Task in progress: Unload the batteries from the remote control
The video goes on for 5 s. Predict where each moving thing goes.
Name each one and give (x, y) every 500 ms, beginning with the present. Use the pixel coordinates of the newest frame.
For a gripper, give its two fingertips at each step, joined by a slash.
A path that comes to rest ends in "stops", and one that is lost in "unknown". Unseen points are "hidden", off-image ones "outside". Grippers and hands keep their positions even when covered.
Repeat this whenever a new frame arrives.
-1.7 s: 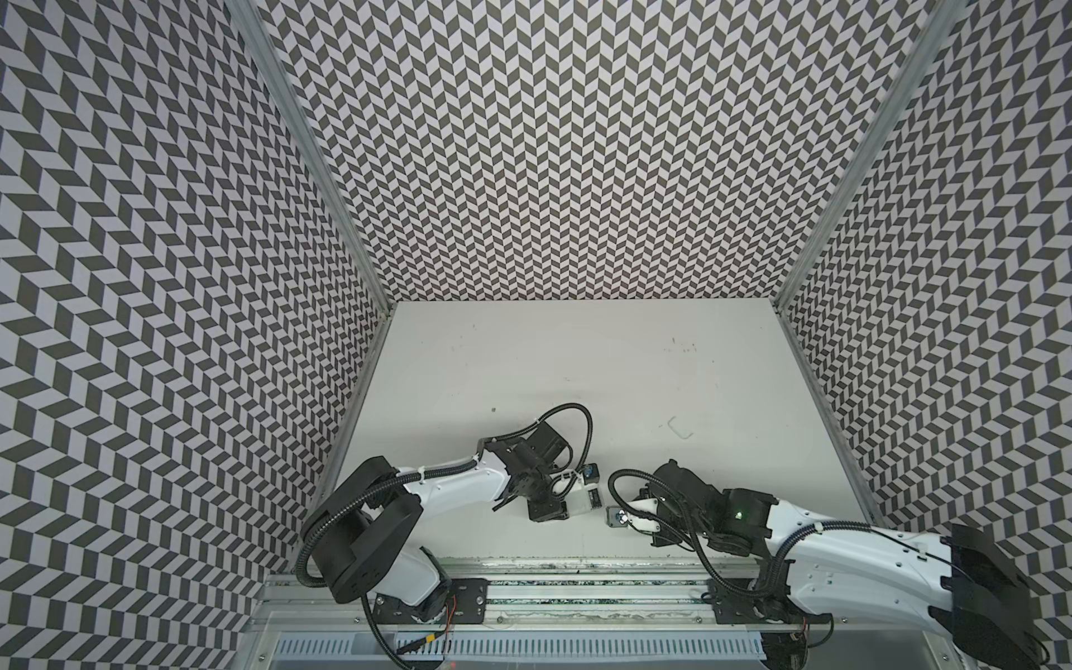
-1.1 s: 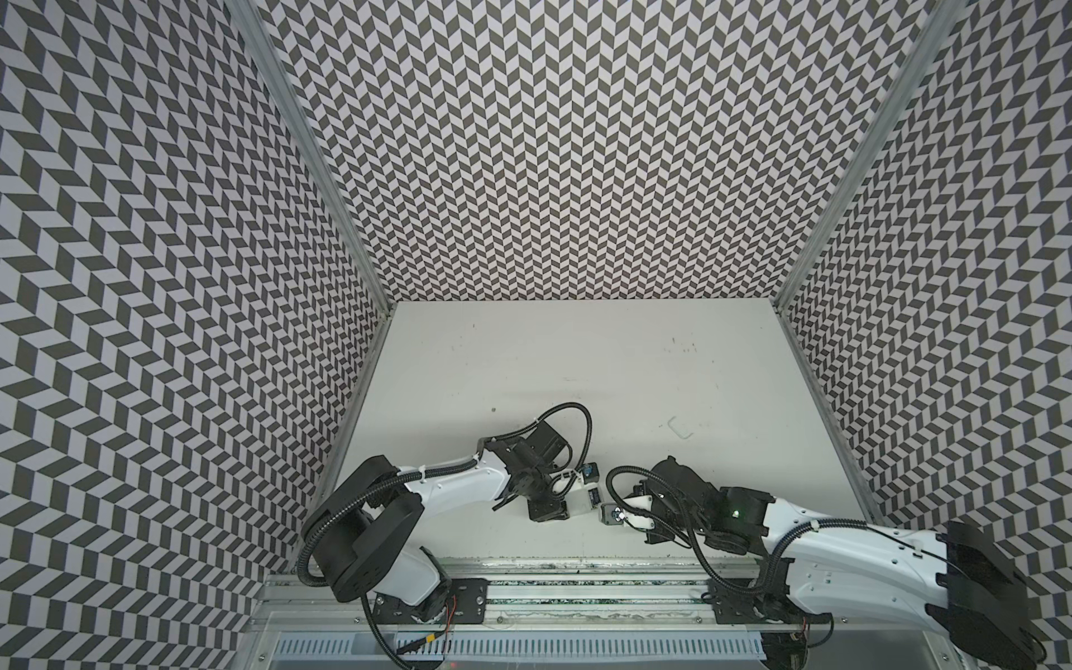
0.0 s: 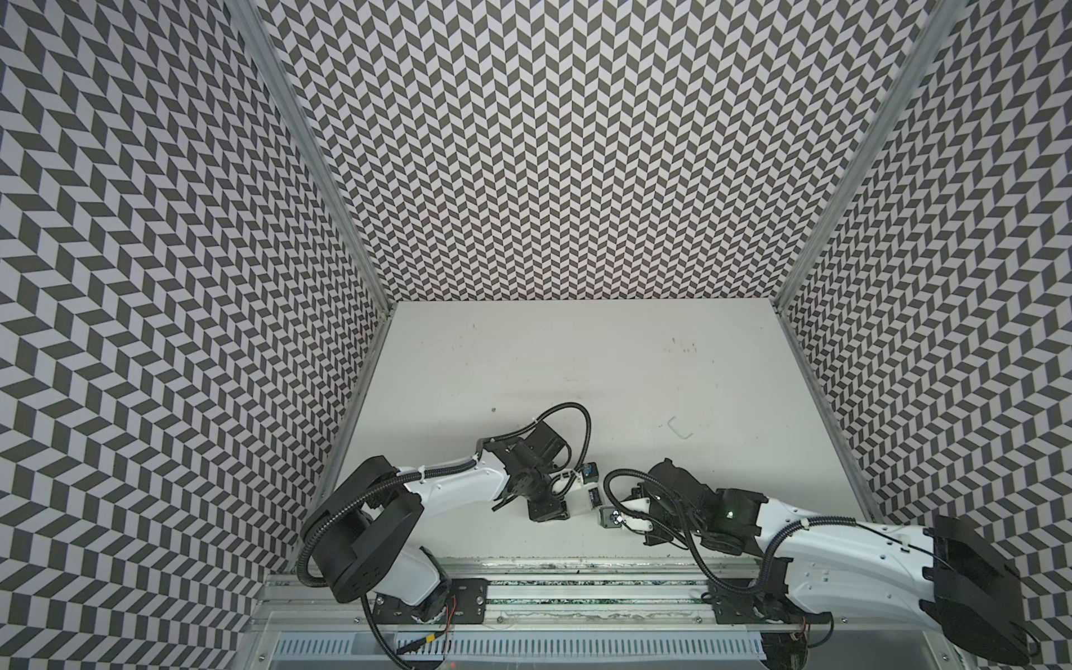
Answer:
small black battery: (593, 497) (592, 443) (590, 389) (585, 345) (577, 312) stops
thin clear-handled screwdriver: (616, 504) (620, 491) (625, 477) (637, 452) hidden (601, 325) (602, 319) (607, 326) (628, 337) (656, 363) (670, 407)
left gripper: (566, 516)/(563, 486) (567, 515)/(563, 485) (569, 515)/(564, 484) (559, 489)/(550, 465) (531, 431)/(516, 422) (529, 427)/(514, 419) (529, 427)/(514, 419) (530, 428)/(515, 420) (539, 443)/(524, 429) (551, 471)/(539, 448) (551, 501)/(548, 474)
right gripper: (621, 501)/(621, 509) (626, 488)/(626, 496) (631, 475)/(630, 482) (622, 408)/(621, 415) (582, 307)/(581, 313) (588, 311)/(586, 318) (594, 310)/(591, 317) (600, 318)/(597, 324) (624, 331)/(620, 336) (653, 358)/(650, 363) (667, 402)/(664, 408)

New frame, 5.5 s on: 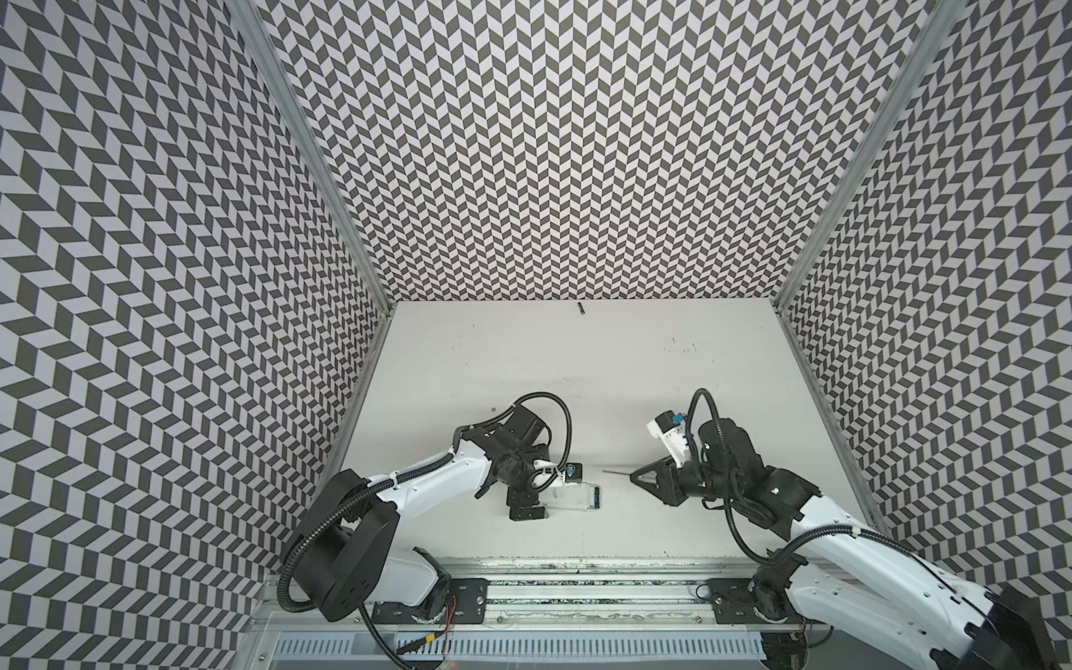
white remote with open battery compartment: (568, 496) (568, 496) (567, 494) (566, 492) (566, 491) (566, 491) (563, 491) (556, 491) (561, 487) (575, 480) (593, 463)
small black battery: (596, 496) (596, 496) (586, 482) (574, 467) (569, 463) (568, 466) (568, 466) hidden hidden hidden hidden
thin clear-handled screwdriver: (633, 476) (611, 516) (606, 492) (603, 466) (615, 436) (626, 453) (621, 475) (619, 459) (634, 444) (661, 430) (659, 433)
left gripper: (544, 514)/(543, 477) (529, 501)/(528, 472) (535, 512)/(537, 482) (542, 526)/(547, 493) (542, 511)/(552, 480) (534, 490)/(551, 463) (530, 487)/(551, 465) (531, 490)/(556, 472) (542, 487)/(566, 469) (561, 482)/(579, 461) (568, 464)/(577, 440)
right gripper: (632, 472)/(632, 479) (608, 514)/(610, 521) (601, 490)/(602, 496) (595, 463)/(596, 470) (610, 433)/(609, 439) (622, 450)/(621, 456) (615, 472)/(615, 478) (612, 455)/(612, 462) (629, 440)/(628, 447) (658, 425)/(655, 432) (655, 429)/(652, 435)

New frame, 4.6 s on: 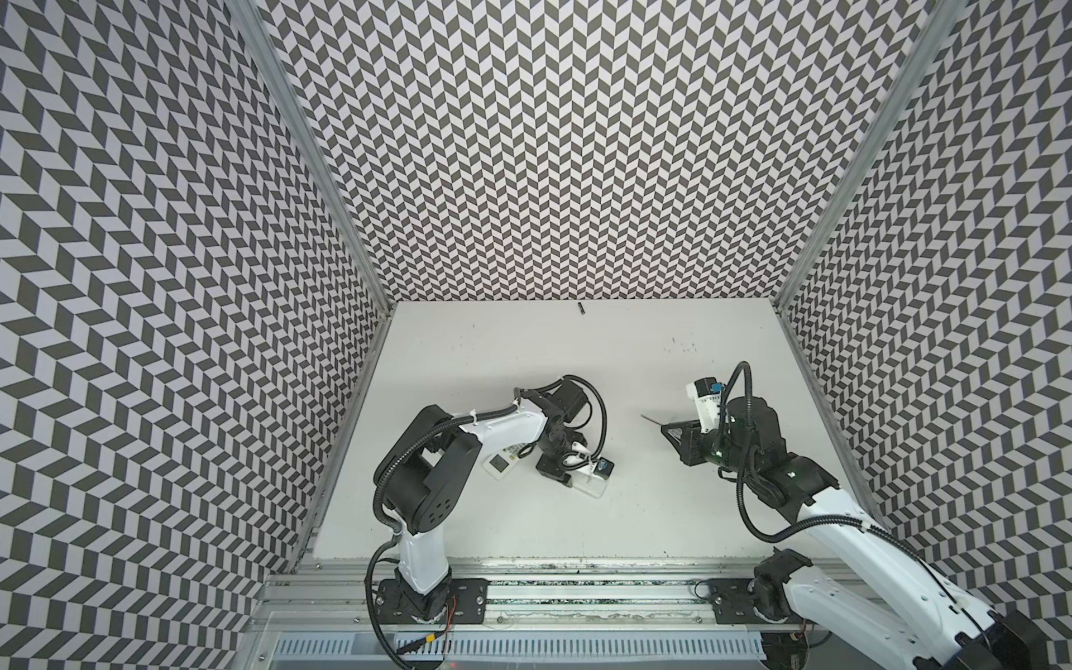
white remote with open battery compartment: (578, 479) (596, 460) (611, 444) stops
thin clear-handled screwdriver: (667, 427) (657, 435) (645, 441) (624, 442) (616, 441) stops
left gripper: (565, 481)/(581, 459) (569, 459)/(576, 436) (573, 444)/(572, 418) (574, 451)/(576, 423) (586, 451)/(589, 428) stops
right gripper: (663, 422)/(660, 429) (653, 430)/(651, 437) (640, 438)/(639, 444) (619, 439)/(619, 446) (612, 438)/(612, 444) stops

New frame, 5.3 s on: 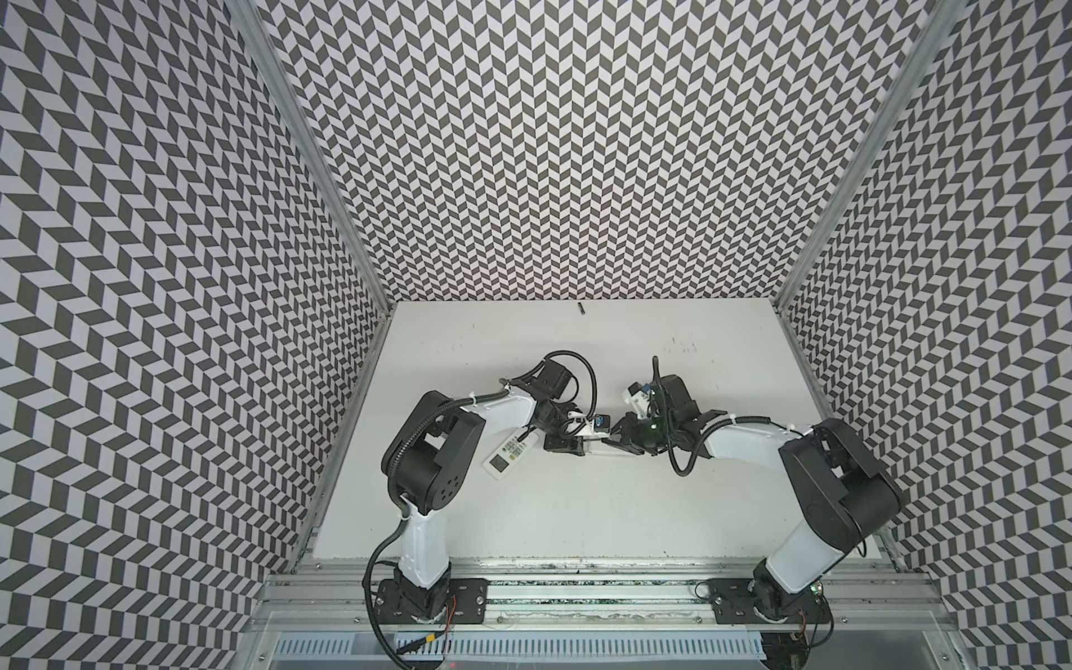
small black battery: (581, 442) (608, 491) hidden hidden hidden hidden hidden hidden (539, 397) stops
thin clear-handled screwdriver: (610, 437) (608, 441) (636, 438) (663, 436) (685, 434) (685, 434) (684, 433) (678, 433) (667, 435) (643, 448) (616, 474)
left gripper: (583, 452)/(586, 429) (583, 454)/(586, 429) (591, 481)/(596, 455) (598, 509)/(607, 480) (606, 528)/(615, 503) (604, 515)/(608, 508) (585, 489)/(586, 482) (563, 443)/(561, 437) (549, 411)/(544, 406) (545, 401)/(538, 392) (539, 410)/(529, 400)
right gripper: (608, 434)/(608, 441) (603, 437)/(603, 444) (631, 435)/(631, 441) (659, 432)/(658, 439) (682, 430)/(680, 437) (682, 430)/(680, 437) (681, 430)/(679, 437) (676, 430)/(674, 436) (664, 431)/(664, 438) (640, 445)/(640, 451) (611, 471)/(611, 477)

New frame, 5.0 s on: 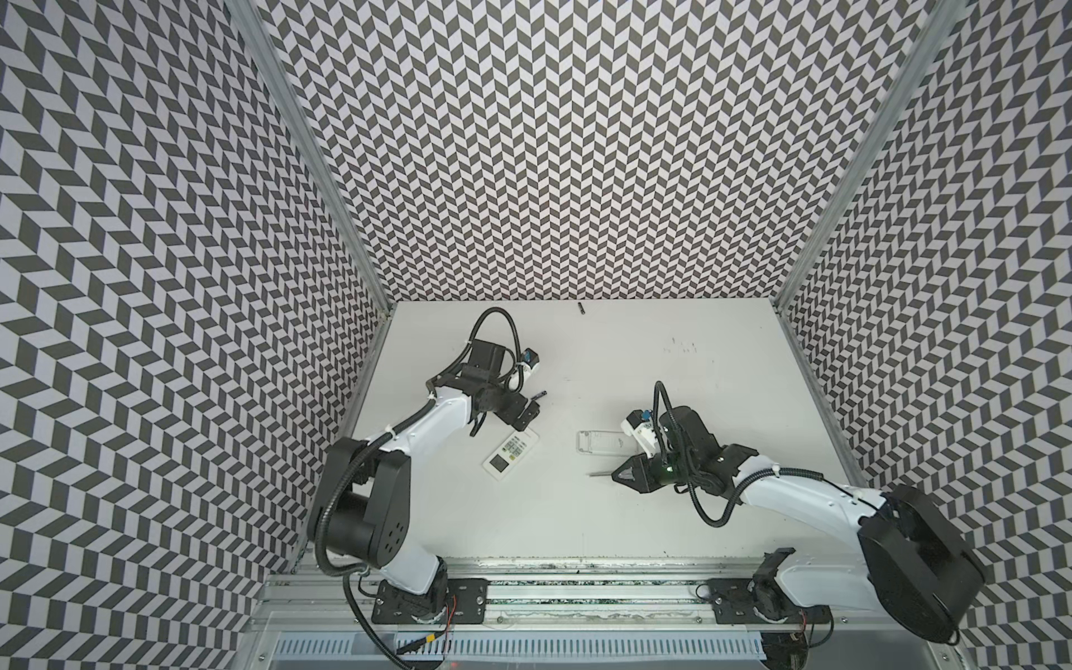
white remote with open battery compartment: (606, 444) (606, 441) (623, 429) stops
white remote with display and buttons: (511, 449) (511, 449) (511, 449) (512, 449) (516, 450) (521, 442) (527, 429) (531, 429) (536, 448) (538, 457) (539, 460)
thin clear-handled screwdriver: (616, 474) (611, 451) (634, 428) (655, 421) (664, 425) (653, 437) (645, 442) stops
left gripper: (539, 410)/(529, 400) (529, 441)/(518, 430) (524, 472)/(505, 455) (522, 471)/(500, 452) (519, 468)/(498, 449) (522, 458)/(502, 439) (529, 447)/(509, 428) (534, 448)/(515, 427) (537, 467)/(521, 441) (539, 476)/(523, 447) (539, 479)/(523, 449)
right gripper: (611, 471)/(611, 477) (605, 447)/(605, 454) (629, 424)/(627, 431) (650, 418)/(648, 425) (660, 420)/(658, 427) (661, 418)/(662, 437) (667, 404)/(657, 422) (646, 403)/(628, 424) (598, 432)/(590, 465) (570, 451)/(575, 480) (557, 453)/(566, 473)

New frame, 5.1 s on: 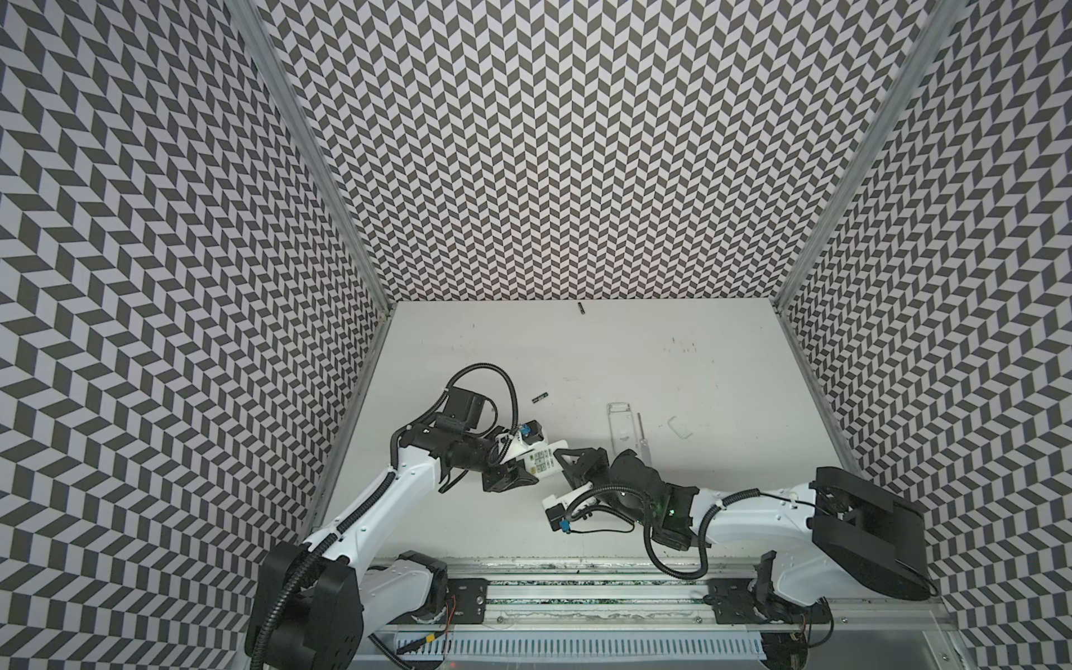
white remote with display and buttons: (539, 461) (538, 460) (536, 459) (539, 464) (544, 461) (546, 446) stops
left gripper: (539, 479)/(523, 449) (536, 478)/(520, 447) (533, 477)/(518, 446) (534, 476)/(521, 449) (536, 471)/(526, 451) (538, 456)/(529, 442) stops
right gripper: (554, 452)/(565, 471) (556, 454)/(562, 470) (558, 456)/(559, 469) (559, 462)/(558, 477) (565, 457)/(561, 472) (571, 432)/(565, 459) (582, 429)/(569, 448) (573, 432)/(565, 442) stops

